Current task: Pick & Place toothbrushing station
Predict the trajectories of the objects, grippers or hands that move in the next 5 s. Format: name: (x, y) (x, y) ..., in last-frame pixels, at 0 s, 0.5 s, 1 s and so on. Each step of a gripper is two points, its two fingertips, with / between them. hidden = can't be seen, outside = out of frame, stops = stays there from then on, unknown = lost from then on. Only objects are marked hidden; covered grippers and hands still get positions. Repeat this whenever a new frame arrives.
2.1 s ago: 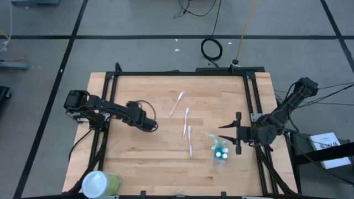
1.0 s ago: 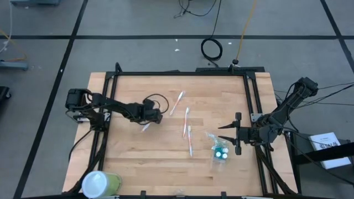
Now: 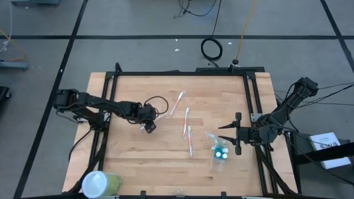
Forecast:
pink and white toothbrush: (154, 121) (156, 120) (158, 120) (167, 119) (192, 120) (196, 120) (197, 119) (205, 129) (226, 155) (220, 162) (216, 164)
robot's left gripper: (148, 116)/(153, 123) (146, 121)/(152, 128) (148, 124)/(150, 126) (166, 122)/(166, 122) (188, 121)/(188, 122) (194, 122)/(194, 123) (194, 122)/(194, 123) (194, 123)/(194, 128) (191, 118)/(192, 130) (189, 116)/(191, 127) (189, 116)/(191, 127)
robot's right gripper: (218, 136)/(219, 128) (218, 136)/(219, 128) (218, 136)/(219, 128) (219, 135)/(219, 128) (215, 129)/(215, 119) (201, 125)/(201, 114) (198, 119)/(198, 114) (200, 117)/(200, 116) (225, 154)/(225, 153) (220, 163)/(220, 162) (218, 165)/(216, 163)

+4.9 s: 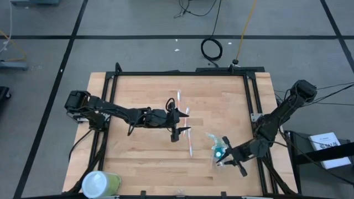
pink and white toothbrush: (179, 103) (179, 103) (179, 103) (179, 103) (180, 106) (181, 111) (181, 111) (179, 112) (169, 119) (160, 136) hidden
robot's left gripper: (189, 116)/(191, 127) (189, 116)/(190, 127) (187, 114)/(189, 125) (178, 106)/(184, 112) (183, 117)/(188, 123) (187, 102)/(190, 111) (181, 92)/(184, 100) (176, 96)/(180, 104) (158, 111)/(165, 115) (159, 126)/(164, 132) (157, 138)/(164, 143)
robot's right gripper: (217, 165)/(217, 164) (220, 169)/(216, 161) (229, 164)/(224, 155) (228, 148)/(226, 138) (225, 151)/(223, 142) (225, 151)/(223, 142) (223, 149)/(221, 140) stops

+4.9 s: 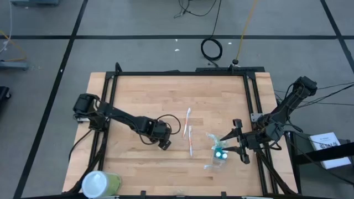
pink and white toothbrush: hidden (164, 135) (164, 135) (164, 135) (164, 135) (164, 135) (170, 123) (186, 112) (196, 112) (198, 113) (204, 115)
robot's left gripper: (158, 137)/(164, 143) (160, 136)/(164, 139) (170, 132)/(170, 133) (168, 126)/(167, 129) (168, 123)/(162, 128) (165, 128)/(160, 131) (165, 131)/(164, 131) (184, 113)/(184, 113) (195, 112)/(195, 112) (196, 112)/(196, 112) (196, 108)/(196, 111)
robot's right gripper: (222, 149)/(221, 141) (223, 149)/(221, 141) (222, 149)/(221, 141) (222, 149)/(221, 141) (222, 149)/(220, 140) (222, 148)/(220, 140) (222, 148)/(220, 140) (213, 125)/(214, 117) (202, 116)/(203, 106) (197, 116)/(197, 111) (200, 114)/(200, 113)

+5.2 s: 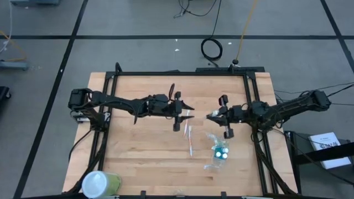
pink and white toothbrush: (208, 116) (211, 135) (213, 153) (214, 162) (213, 165) (213, 165) hidden hidden (213, 169) stops
robot's left gripper: (195, 109)/(195, 115) (188, 111)/(189, 120) (188, 112)/(189, 121) (190, 114)/(191, 122) (190, 113)/(191, 122) (190, 113)/(191, 121) (190, 110)/(191, 119) (189, 110)/(191, 118) (188, 111)/(190, 119) (182, 118)/(186, 123) (185, 123)/(190, 129)
robot's right gripper: (206, 115)/(206, 115) (232, 160)/(232, 160) (219, 164)/(219, 163) (215, 167)/(214, 165) (219, 169)/(213, 163) (215, 166)/(212, 162) (203, 171)/(203, 171) (200, 170)/(200, 170) (204, 167)/(204, 167) (208, 164)/(208, 164) (208, 164)/(208, 164)

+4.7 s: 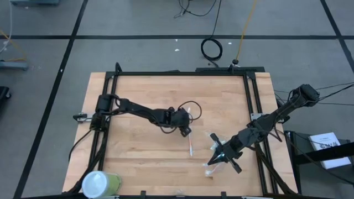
pink and white toothbrush: (186, 122) (185, 122) (185, 119) (185, 117) (186, 115) (188, 113) (189, 112) (190, 111) (194, 115) (208, 138) (217, 156)
robot's left gripper: (182, 118)/(186, 124) (181, 124)/(185, 130) (176, 123)/(180, 129) (177, 123)/(178, 124) (186, 108)/(186, 108) (187, 113)/(187, 114) (187, 114)/(187, 115) (187, 114)/(187, 115) (187, 110)/(187, 115) (186, 111)/(187, 122) (185, 110)/(186, 120)
robot's right gripper: (208, 164)/(208, 164) (209, 164)/(209, 164) (209, 164)/(209, 164) (207, 147)/(207, 147) (217, 114)/(217, 114) (207, 112)/(207, 111) (191, 113)/(192, 105) (189, 109)/(189, 109) (193, 108)/(193, 107) (214, 135)/(214, 135) (216, 162)/(216, 162)

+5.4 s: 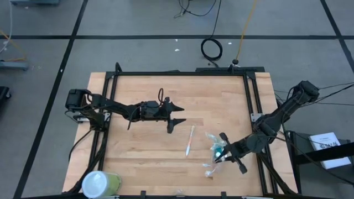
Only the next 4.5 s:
pink and white toothbrush: (190, 141) (190, 141) (190, 141) (190, 141) (190, 141) (190, 141) (189, 141) (186, 137) (182, 115) (184, 116)
robot's left gripper: (184, 110)/(186, 119) (184, 110)/(186, 119) (184, 110)/(186, 119) (184, 109)/(186, 119) (182, 127)/(184, 136) (189, 134)/(194, 142) (186, 135)/(191, 142) (184, 136)/(184, 137) (179, 111)/(179, 111) (183, 117)/(183, 118)
robot's right gripper: (216, 162)/(216, 162) (216, 161)/(216, 160) (218, 161)/(217, 158) (228, 165)/(221, 156) (229, 156)/(225, 146) (228, 145)/(226, 135) (227, 146)/(225, 136) (225, 143)/(224, 133) (218, 128)/(219, 119) (207, 122)/(208, 114)

